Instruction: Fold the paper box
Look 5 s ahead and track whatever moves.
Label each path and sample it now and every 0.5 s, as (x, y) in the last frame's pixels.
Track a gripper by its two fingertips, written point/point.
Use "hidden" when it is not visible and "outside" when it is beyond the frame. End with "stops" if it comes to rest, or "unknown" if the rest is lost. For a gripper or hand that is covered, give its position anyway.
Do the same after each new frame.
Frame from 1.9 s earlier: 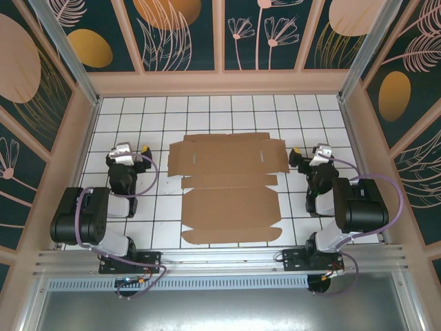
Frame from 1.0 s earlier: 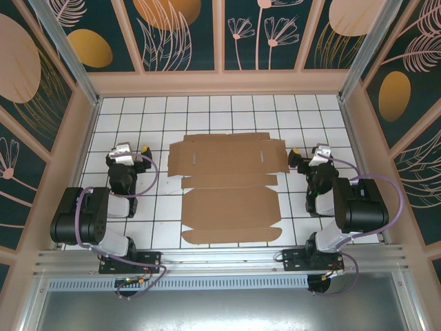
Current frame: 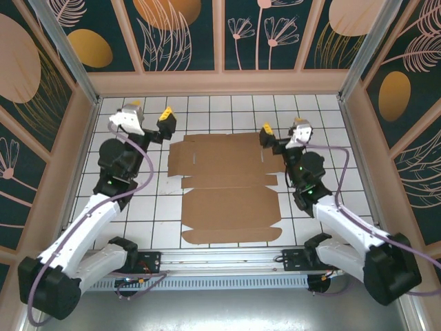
brown cardboard box blank: (229, 185) (229, 185) (229, 185) (227, 182) (225, 178) (223, 174) (221, 168) (220, 165) (220, 165) (220, 162) (218, 159)
robot's left gripper: (139, 102)/(167, 107) (173, 151)/(191, 145) (203, 190)/(203, 190) (205, 174)/(205, 174) (220, 146)/(220, 146) (199, 178)/(199, 178) (194, 168)/(194, 168) (199, 168)/(199, 168) (198, 178)/(198, 178) (196, 173)/(198, 172) (219, 166)/(232, 179)
robot's right gripper: (268, 123)/(296, 120) (261, 130)/(278, 132) (260, 180)/(261, 180) (250, 194)/(250, 194) (204, 192)/(209, 191) (258, 182)/(273, 187) (243, 194)/(255, 197) (263, 186)/(275, 193) (258, 197)/(267, 203) (260, 195)/(261, 197) (258, 188)/(259, 190)

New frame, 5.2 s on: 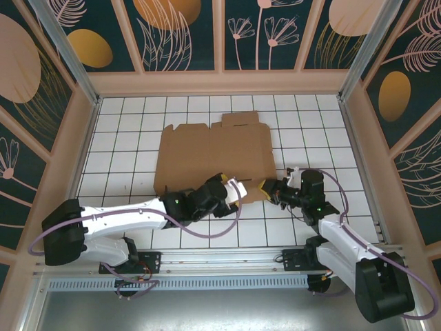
brown cardboard box blank: (218, 157) (216, 156) (216, 153) (227, 141) (268, 116) (256, 161) (250, 167) (242, 170) (233, 170) (224, 171) (218, 171)
robot's left gripper: (227, 179)/(237, 198) (234, 182)/(240, 201) (239, 184)/(239, 184) (240, 161)/(240, 162) (215, 94)/(216, 94) (199, 155)/(199, 155) (194, 157)/(194, 157) (188, 156)/(188, 156) (184, 147)/(187, 145) (159, 123)/(171, 118) (203, 145)/(204, 145)
robot's right gripper: (258, 186)/(259, 188) (259, 181)/(259, 183) (259, 179)/(259, 182) (289, 117)/(295, 125) (310, 91)/(322, 98) (256, 146)/(270, 151) (256, 169)/(265, 171) (257, 179)/(258, 180) (241, 180)/(245, 181) (219, 180)/(228, 184) (249, 132)/(260, 137)

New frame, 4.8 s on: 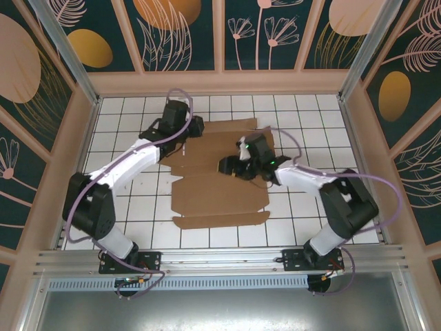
robot's left gripper: (195, 122)/(199, 121) (208, 151)/(208, 151) (205, 152)/(205, 151) (206, 151)/(206, 151) (207, 151)/(207, 151) (207, 152)/(208, 152) (207, 152)/(208, 152) (208, 152)/(208, 152) (209, 152)/(209, 152) (211, 154)/(211, 153) (208, 151)/(208, 151)
robot's right gripper: (219, 169)/(229, 172) (264, 124)/(280, 129) (261, 141)/(270, 144) (264, 139)/(265, 139) (242, 138)/(252, 140) (255, 143)/(270, 146) (260, 143)/(272, 148) (256, 147)/(262, 151) (240, 141)/(250, 145) (233, 140)/(247, 144) (231, 144)/(245, 147)

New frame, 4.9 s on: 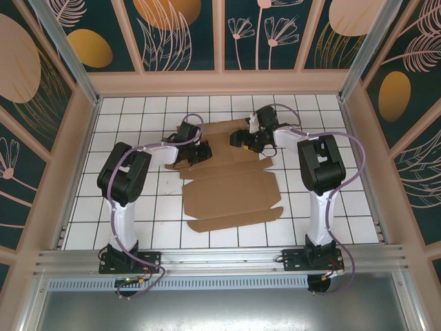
brown cardboard box blank: (225, 174) (225, 174) (225, 172) (225, 171) (225, 171) (226, 172) (227, 174) (230, 176) (233, 178) stops
robot's left gripper: (210, 154)/(210, 154) (148, 136)/(153, 132) (163, 152)/(168, 146) (161, 145)/(162, 144) (162, 149)/(168, 143) (177, 145)/(177, 145) (175, 145)/(175, 145) (180, 143)/(181, 143) (193, 145)/(200, 139) (203, 147)/(210, 140) (204, 148)/(213, 142)
robot's right gripper: (231, 144)/(245, 148) (232, 144)/(246, 147) (233, 143)/(247, 146) (234, 143)/(248, 146) (235, 144)/(248, 146) (240, 142)/(254, 145) (225, 118)/(235, 117) (227, 150)/(228, 150) stops

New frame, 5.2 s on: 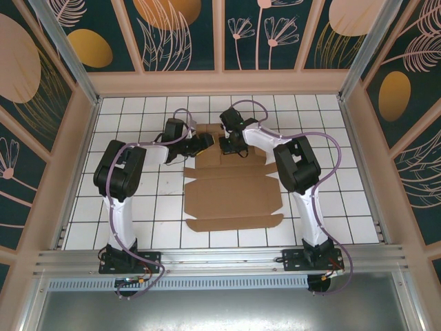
brown cardboard box blank: (232, 178) (230, 177) (228, 178) (226, 179) (226, 179) (225, 179) (224, 179) (223, 181) (221, 183) stops
robot's left gripper: (204, 148)/(213, 142) (205, 148)/(215, 143) (189, 141)/(200, 135) (174, 148)/(185, 143) (175, 109)/(186, 105) (183, 128)/(193, 123) (192, 131)/(201, 126) (199, 129)/(208, 124) (216, 132)/(224, 128) (210, 153)/(216, 149) (210, 153)/(216, 149)
robot's right gripper: (226, 151)/(229, 150) (225, 151)/(232, 151) (235, 153)/(240, 153) (236, 154)/(239, 154) (237, 154)/(239, 154) (236, 153)/(238, 153) (235, 153)/(237, 153) (235, 153)/(237, 153) (233, 160)/(235, 160) (246, 118)/(256, 122) (250, 128)/(265, 132)

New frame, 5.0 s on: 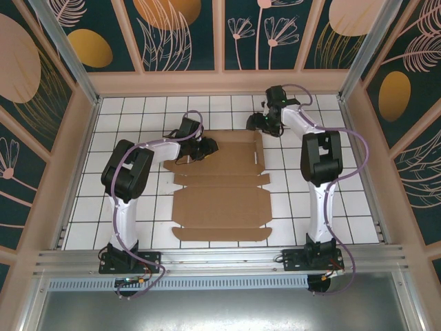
robot's left gripper: (210, 153)/(216, 149) (211, 152)/(217, 149) (211, 151)/(216, 148) (210, 150)/(216, 146) (210, 149)/(215, 145) (204, 172)/(209, 168) stops
robot's right gripper: (250, 128)/(264, 132) (240, 131)/(250, 134) (239, 129)/(250, 132) (263, 140)/(277, 144) (270, 169)/(276, 174) (269, 180)/(273, 183) (266, 179)/(268, 181) (254, 178)/(258, 180) (249, 177)/(258, 178) (243, 175)/(254, 174) (240, 174)/(251, 174)

